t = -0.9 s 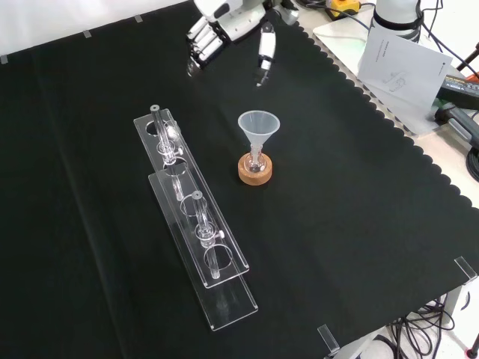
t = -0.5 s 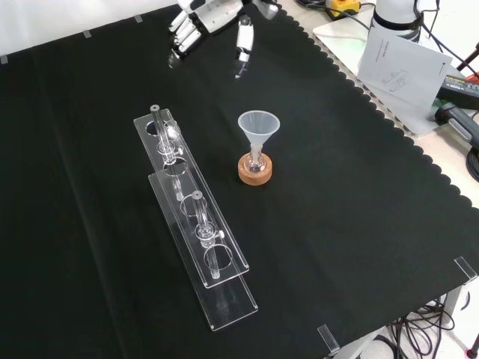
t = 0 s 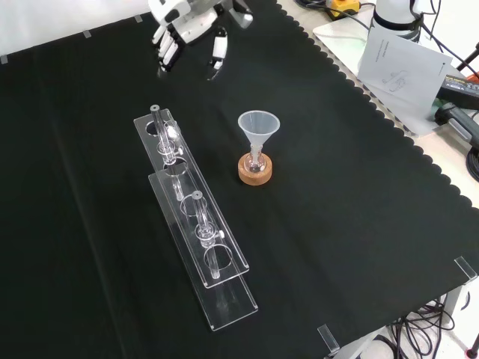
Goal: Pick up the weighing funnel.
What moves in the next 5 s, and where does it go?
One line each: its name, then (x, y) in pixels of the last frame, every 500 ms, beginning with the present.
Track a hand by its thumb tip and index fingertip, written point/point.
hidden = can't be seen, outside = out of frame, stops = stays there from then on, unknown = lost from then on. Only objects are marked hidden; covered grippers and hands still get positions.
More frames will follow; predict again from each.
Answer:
white five-fingered robot hand: (210, 80)/(161, 76) (201, 105)/(156, 104) (195, 114)/(153, 114) (192, 122)/(151, 123) (192, 129)/(154, 132) (189, 135)/(154, 135) (188, 135)/(154, 135) (187, 135)/(154, 135) (185, 135)/(157, 134) (184, 132)/(159, 129) (185, 127)/(159, 121)

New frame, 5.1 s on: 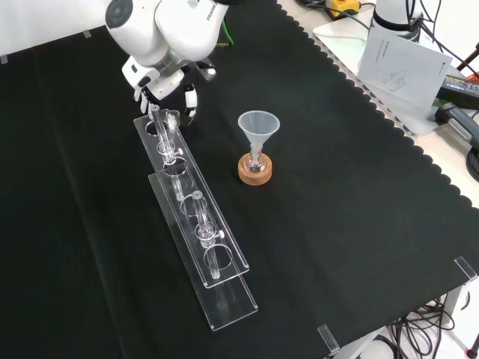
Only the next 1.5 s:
small clear glass weighing funnel: (172, 124) (174, 108) (182, 86) (198, 65)
white five-fingered robot hand: (185, 126)/(159, 120) (186, 111)/(161, 105) (195, 89)/(168, 82) (211, 70)/(184, 60)

